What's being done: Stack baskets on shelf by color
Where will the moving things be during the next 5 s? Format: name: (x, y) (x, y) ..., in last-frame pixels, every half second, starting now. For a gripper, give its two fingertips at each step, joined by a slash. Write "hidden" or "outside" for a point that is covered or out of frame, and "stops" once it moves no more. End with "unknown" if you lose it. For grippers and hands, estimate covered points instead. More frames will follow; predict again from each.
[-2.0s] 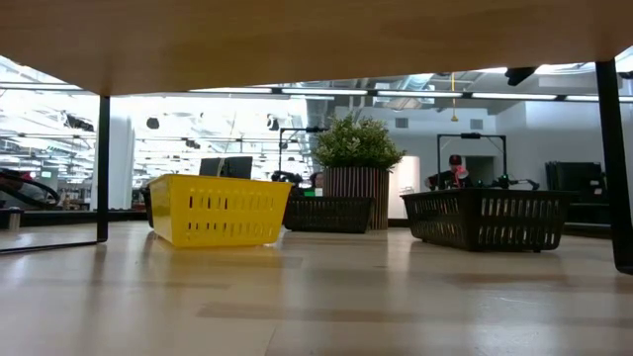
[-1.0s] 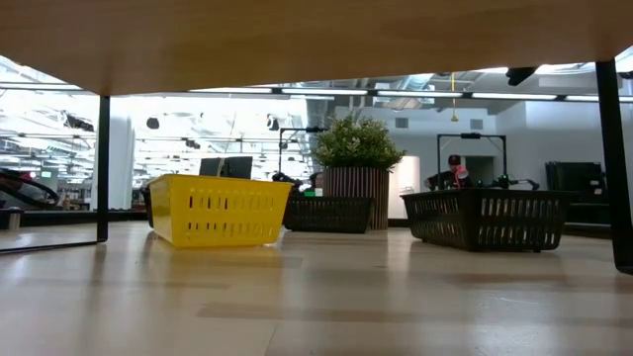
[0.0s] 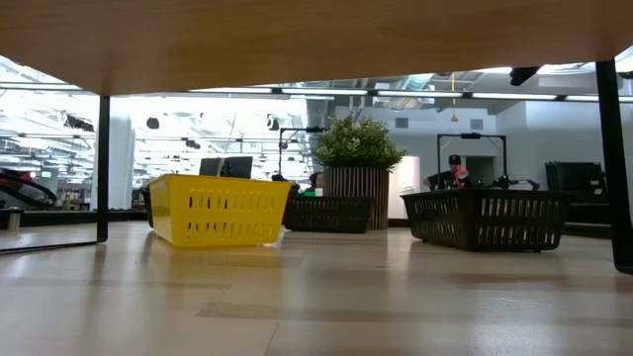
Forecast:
black plastic basket: (193, 208) (193, 208) (193, 208) (193, 208) (191, 208) (199, 180) hidden hidden hidden hidden hidden
left gripper: outside outside outside (215, 184)/(239, 185) (211, 204)/(227, 204) (220, 177)/(226, 177) outside outside outside outside outside

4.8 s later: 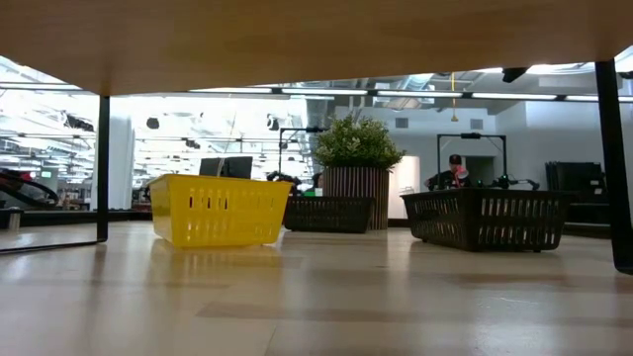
left gripper: outside outside outside outside (267, 166)/(300, 161) (266, 195)/(300, 190) (274, 205)/(292, 202) (280, 208)/(286, 207) outside outside outside

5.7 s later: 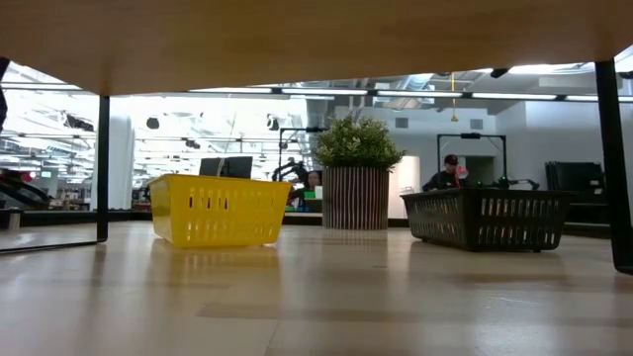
yellow plastic basket: hidden hidden hidden hidden hidden hidden hidden (429, 216) (405, 216) stops
right gripper: outside outside outside outside outside (513, 183)/(520, 183) (512, 211)/(518, 211) (468, 199)/(475, 199) (467, 173)/(472, 172) (475, 172)/(480, 171) (485, 197)/(491, 197)

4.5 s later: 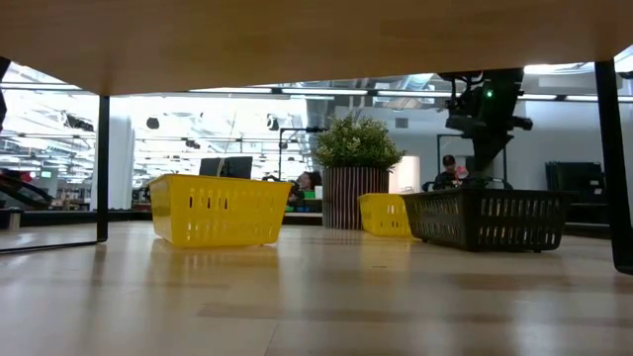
black plastic basket: (488, 219) (488, 219) (488, 219) (488, 219) (491, 220) (494, 220) (494, 220) (494, 220) (494, 220) (506, 220) (534, 221)
yellow plastic basket: (405, 216) (404, 216) (402, 216) (382, 215) (371, 214) (290, 213) stops
yellow plastic basket: hidden hidden hidden hidden (442, 215) (374, 214) stops
left gripper: outside outside outside outside outside outside outside outside (403, 150)/(424, 140) (415, 184)/(434, 173) (426, 203)/(436, 197)
right gripper: (475, 172)/(480, 171) (485, 197)/(491, 197) (447, 211)/(454, 211) (494, 188)/(501, 188) (479, 214)/(486, 214) (431, 145)/(437, 143) (523, 148)/(529, 148) (555, 157)/(562, 157) (561, 156)/(568, 156) stops

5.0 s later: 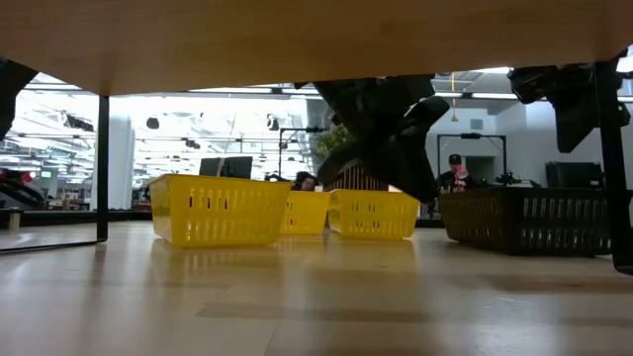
black plastic basket: (534, 221) (534, 221) (534, 221) (534, 221) (507, 220) (472, 220) (441, 219) (422, 219) (403, 219) (376, 219) (378, 161)
left gripper: (426, 203)/(436, 197) (414, 147)/(423, 137) (384, 144)/(396, 132) (373, 145)/(386, 135) (368, 151)/(381, 140) (363, 158)/(378, 146) (358, 168)/(373, 155) (350, 187)/(362, 178) (341, 206)/(352, 201) (341, 201)/(349, 199) (346, 148)/(354, 146)
right gripper: (561, 152)/(568, 152) (570, 179)/(577, 179) (541, 195)/(548, 195) (581, 201)/(589, 201) (561, 201)/(569, 201) (526, 200)/(533, 200) (498, 198)/(505, 198) (502, 197)/(509, 197) (505, 195)/(512, 195) (509, 195)/(516, 195) (512, 192)/(519, 192)

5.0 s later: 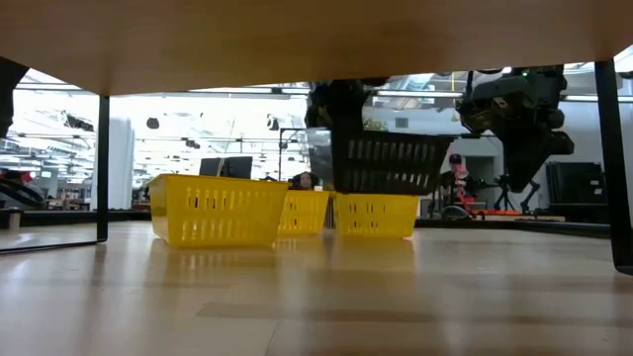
black plastic basket: (378, 161) (354, 81) hidden hidden hidden hidden hidden hidden hidden hidden hidden
left gripper: (346, 148)/(354, 146) (344, 71)/(350, 70) outside outside outside outside outside outside outside outside outside
right gripper: (512, 192)/(519, 192) (512, 171)/(519, 171) stops

